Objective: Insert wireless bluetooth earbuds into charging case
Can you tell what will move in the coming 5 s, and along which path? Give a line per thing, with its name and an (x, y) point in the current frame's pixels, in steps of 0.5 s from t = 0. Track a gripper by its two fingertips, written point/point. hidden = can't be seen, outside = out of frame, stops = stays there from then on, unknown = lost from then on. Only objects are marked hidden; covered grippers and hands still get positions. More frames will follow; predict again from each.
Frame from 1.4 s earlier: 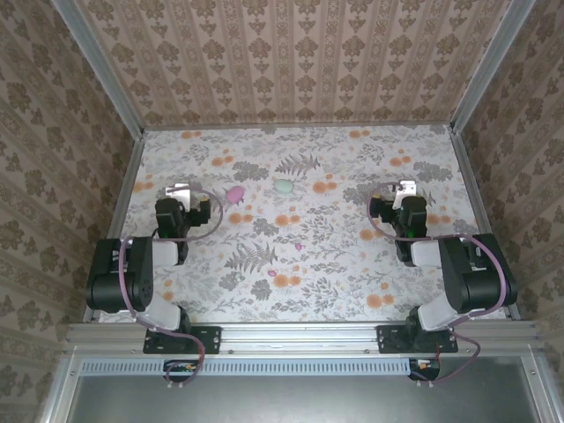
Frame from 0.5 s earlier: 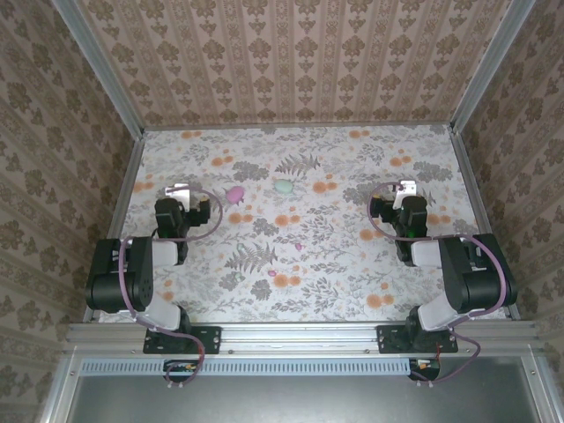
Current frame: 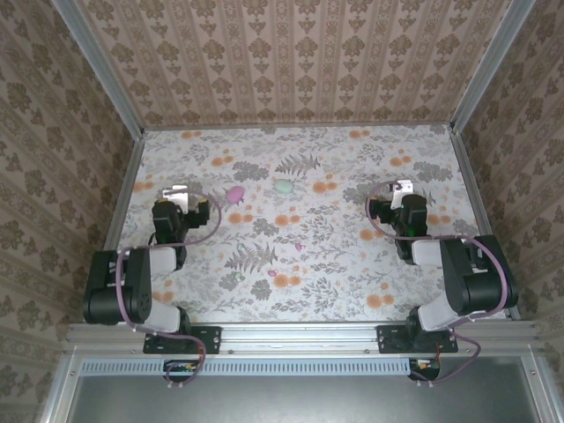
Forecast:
mint green charging case: (284, 186) (284, 186) (284, 186) (284, 186) hidden hidden (292, 203) (292, 204) (293, 207) (295, 207) (296, 193)
robot's left gripper: (170, 199)/(201, 199) (161, 198)/(191, 192) (179, 196)/(205, 188) (181, 202)/(207, 193) (179, 205)/(205, 196) (177, 206)/(203, 198) (176, 209)/(202, 200) (177, 213)/(203, 204) (176, 214)/(202, 205) (187, 212)/(208, 204) (266, 193)/(284, 193)
robot's right gripper: (372, 197)/(402, 195) (353, 173)/(376, 167) (303, 189)/(315, 175) (292, 195)/(299, 178) (281, 197)/(285, 179) (282, 200)/(285, 184) (285, 202)/(287, 192) (296, 217)/(295, 206) (296, 218)/(296, 203) (297, 214)/(297, 204) (294, 202)/(296, 189)

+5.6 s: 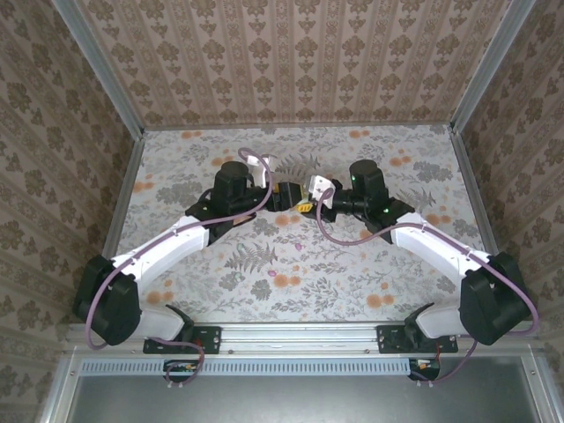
mint green charging case: (301, 195) (301, 195) (301, 195) (301, 195) (300, 194) (295, 184) (289, 178) stops
robot's left gripper: (289, 189)/(304, 189) (290, 186)/(304, 187) (292, 187)/(304, 187) (295, 188)/(303, 188) (297, 188)/(301, 188) (286, 177)/(290, 177) (281, 172)/(284, 171) stops
robot's right gripper: (296, 204)/(299, 191) (297, 203)/(300, 189) (298, 203)/(301, 190) (298, 202)/(302, 189) (298, 202)/(303, 188) (303, 197)/(311, 177) (294, 193)/(302, 172) (288, 185)/(293, 168) (285, 184)/(290, 165) stops

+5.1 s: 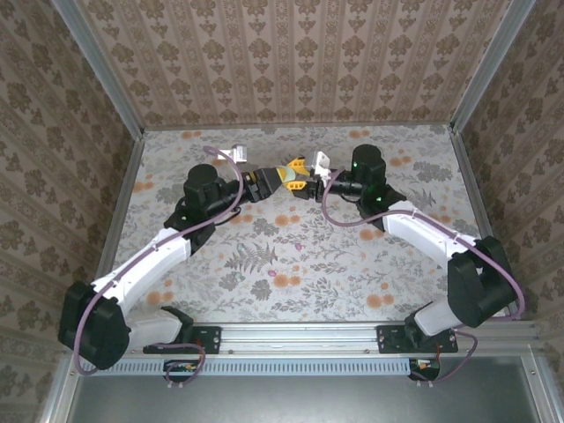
mint green charging case: (287, 174) (290, 185) stops
robot's left gripper: (274, 173)/(284, 170) (265, 174)/(278, 195) (281, 183)/(286, 203) (285, 185)/(288, 199) (286, 186)/(290, 200) stops
robot's right gripper: (284, 181)/(287, 168) (293, 191)/(293, 179) (293, 194)/(293, 183) (292, 193)/(292, 182) (291, 194)/(291, 183) (291, 195)/(291, 182) (292, 196)/(292, 178) (294, 193)/(294, 179) stops

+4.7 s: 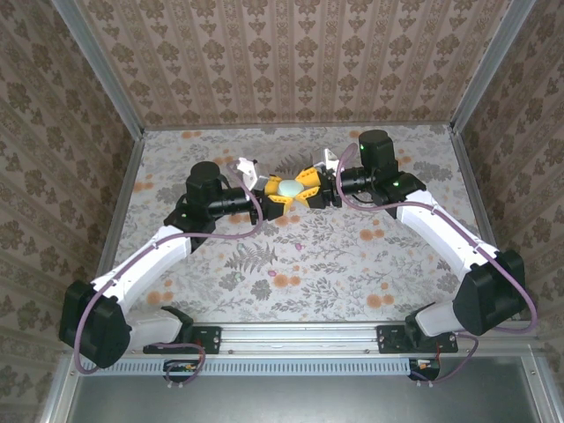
mint green charging case: (291, 188) (292, 188) (293, 187) (293, 184) (293, 183) (293, 183) (292, 183) (289, 182) (281, 178) (273, 175) (249, 176)
robot's left gripper: (289, 186)/(294, 199) (290, 187)/(293, 197) (291, 187)/(295, 196) (291, 183)/(295, 192) (292, 183)/(296, 192) (292, 183)/(295, 191) (291, 184)/(294, 192) (289, 183)/(293, 191) (290, 186)/(294, 194) (278, 184)/(283, 191) (239, 176)/(245, 182)
robot's right gripper: (296, 195)/(296, 182) (296, 195)/(296, 183) (296, 197)/(298, 175) (298, 193)/(302, 174) (298, 189)/(303, 169) (299, 190)/(304, 171) (298, 190)/(302, 171) (297, 182)/(303, 163) (293, 167)/(301, 151) (310, 156)/(320, 147) (295, 202)/(303, 201)

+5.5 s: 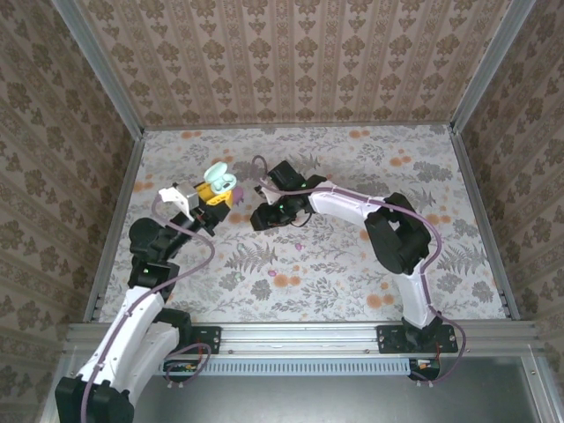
mint green charging case: (220, 179) (216, 181) (213, 181) (216, 181) (220, 182) (228, 182) (233, 182) stops
mint green earbud: (241, 247) (241, 247) (241, 247) hidden hidden hidden hidden (313, 222) stops
robot's left gripper: (221, 183)/(229, 189) (216, 185)/(224, 192) (214, 185)/(222, 192) (214, 185)/(222, 192) (214, 186)/(223, 193) (231, 187)/(239, 194) stops
robot's right gripper: (253, 226)/(262, 224) (240, 233)/(250, 231) (235, 244)/(245, 240) (232, 247)/(241, 243) (241, 247)/(247, 242) (295, 230)/(301, 228) (306, 221)/(311, 222) (313, 217)/(322, 215) (305, 219)/(316, 216) (306, 223)/(315, 221) (307, 226)/(314, 224)

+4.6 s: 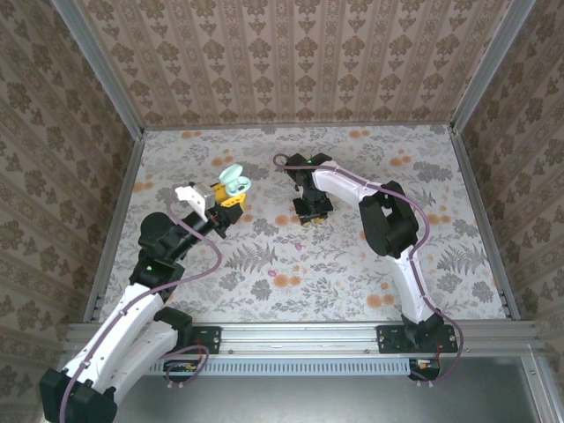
mint green charging case: (235, 181) (235, 181) (243, 181) (251, 181) (264, 181) (271, 179) (271, 179) (275, 182) (278, 182) (281, 184) (283, 184)
mint green earbud: (313, 223) (313, 223) (307, 207) (302, 191) (301, 179) (302, 172) (301, 173) (300, 176) (300, 180) (290, 185) (289, 186)
robot's left gripper: (235, 185)/(243, 192) (235, 185)/(243, 192) (235, 185)/(243, 192) (248, 187)/(255, 194) (264, 186)/(270, 193) (270, 183)/(276, 191) (271, 183)/(277, 191) (274, 185)/(279, 193) (276, 186)/(281, 195) (279, 187)/(283, 196) (281, 187)/(286, 196)
robot's right gripper: (307, 223)/(315, 221) (307, 225)/(314, 224) (303, 225)/(307, 224) (297, 183)/(299, 185) (299, 172)/(300, 174) (300, 164)/(302, 166) (299, 164)/(300, 167) (298, 168)/(299, 170) (297, 173)/(298, 174) (291, 179)/(291, 178) (289, 180)/(290, 179)

